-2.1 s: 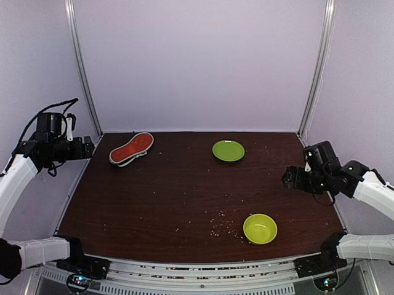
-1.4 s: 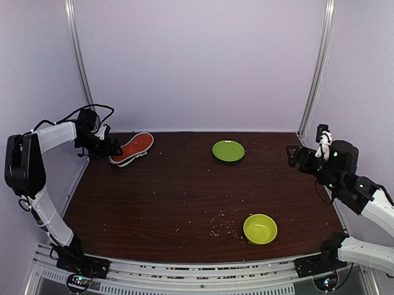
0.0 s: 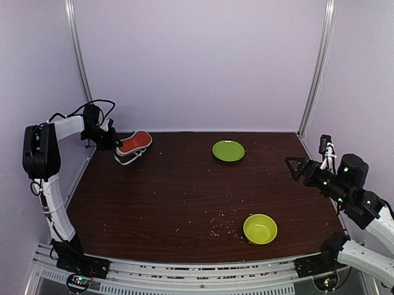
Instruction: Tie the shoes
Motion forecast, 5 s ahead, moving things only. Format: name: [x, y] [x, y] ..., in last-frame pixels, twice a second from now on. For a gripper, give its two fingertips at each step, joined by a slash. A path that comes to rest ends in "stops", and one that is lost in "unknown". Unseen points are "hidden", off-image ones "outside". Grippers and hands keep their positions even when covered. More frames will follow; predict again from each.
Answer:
black sneaker with white laces: [134, 146] [150, 161] [166, 175] [179, 193] [182, 195] [182, 195] [182, 195] [186, 201] [194, 209] [198, 212] [200, 214]
left gripper: [122, 146]/[121, 143] [144, 166]/[142, 162] [166, 187]/[162, 182] [184, 209]/[181, 202] [189, 182]/[192, 176] [125, 138]/[124, 135] [118, 146]/[117, 144] [115, 147]/[114, 144] [114, 147]/[113, 144] [124, 156]/[123, 153] [143, 173]/[142, 170]
right gripper: [294, 179]/[286, 159] [292, 180]/[283, 160] [290, 181]/[281, 161] [287, 180]/[279, 160] [264, 173]/[253, 154] [192, 183]/[188, 174] [176, 196]/[169, 189] [190, 207]/[184, 200] [209, 217]/[203, 210] [206, 216]/[201, 209] [193, 210]/[188, 204]

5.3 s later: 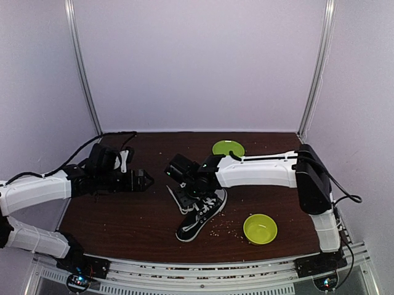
left gripper: [154, 182]/[153, 179] [148, 186]/[148, 183] [156, 194]/[155, 191] [171, 202]/[170, 199] [175, 203]/[174, 200] [176, 199]/[175, 197] [174, 197]/[174, 195] [173, 196]/[173, 194] [189, 199]/[190, 196] [200, 201]/[202, 196] [181, 197]/[182, 193]
right gripper: [187, 206]/[180, 200] [205, 200]/[201, 195] [222, 205]/[218, 198] [216, 206]/[213, 199] [216, 207]/[213, 202] [229, 219]/[225, 214] [223, 215]/[220, 209] [219, 206]/[215, 201] [236, 211]/[233, 207] [247, 209]/[244, 202] [230, 199]/[226, 192]

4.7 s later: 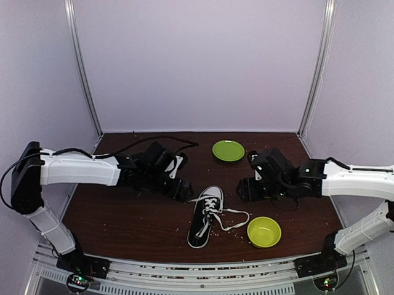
left gripper: [190, 199]/[192, 195] [176, 195]/[177, 192] [163, 192]/[162, 189] [159, 191]/[159, 188] [168, 190]/[168, 188] [209, 201]/[213, 195] [214, 196]/[218, 190] [210, 190]/[211, 187] [194, 197]/[194, 195] stops
right gripper: [240, 199]/[236, 190] [225, 200]/[221, 192] [210, 201]/[205, 195] [208, 202]/[203, 196] [211, 186]/[208, 181] [217, 161]/[216, 157] [215, 160]/[213, 155] [215, 165]/[212, 160] [215, 180]/[212, 174] [242, 207]/[239, 201] [244, 215]/[239, 209]

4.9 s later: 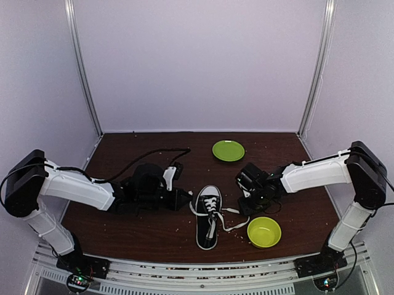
left gripper: [192, 199]/[191, 196] [192, 199]/[191, 196] [192, 199]/[191, 196] [199, 195]/[198, 192] [213, 194]/[213, 191] [217, 191]/[217, 188] [221, 188]/[220, 186] [218, 191]/[217, 188] [214, 194]/[213, 192] [210, 197]/[209, 195] [209, 195]/[208, 193]
right gripper: [244, 215]/[239, 209] [244, 218]/[238, 213] [244, 222]/[239, 217] [245, 208]/[242, 202] [234, 167]/[231, 163] [227, 155]/[224, 151] [221, 146]/[218, 142] [214, 151]/[211, 147] [206, 159]/[204, 154] [199, 166]/[197, 161] [225, 184]/[215, 175]

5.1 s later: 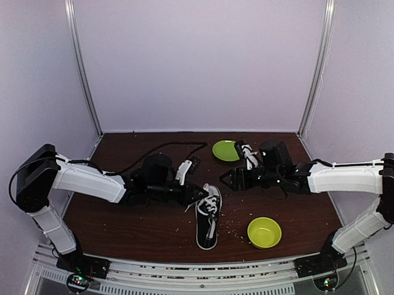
right gripper: [230, 187]/[219, 178] [220, 202]/[211, 193] [216, 201]/[208, 195] [215, 200]/[213, 196] [210, 214]/[207, 210] [211, 221]/[207, 216] [222, 215]/[219, 211] [231, 213]/[228, 209] [219, 209]/[217, 205] [218, 206]/[216, 203] [201, 228]/[197, 224]

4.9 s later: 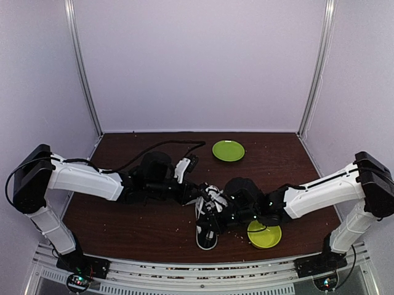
left gripper: [205, 192]/[204, 190] [204, 192]/[203, 189] [204, 191]/[203, 189] [204, 191]/[203, 189] [202, 192]/[202, 189] [191, 194]/[194, 189] [197, 191]/[203, 186] [204, 192]/[209, 187] [205, 197]/[207, 192] stops
right gripper: [200, 226]/[196, 222] [205, 242]/[201, 237] [199, 209]/[197, 205] [200, 203]/[198, 198] [205, 204]/[203, 199] [208, 201]/[205, 197] [211, 201]/[207, 198] stops

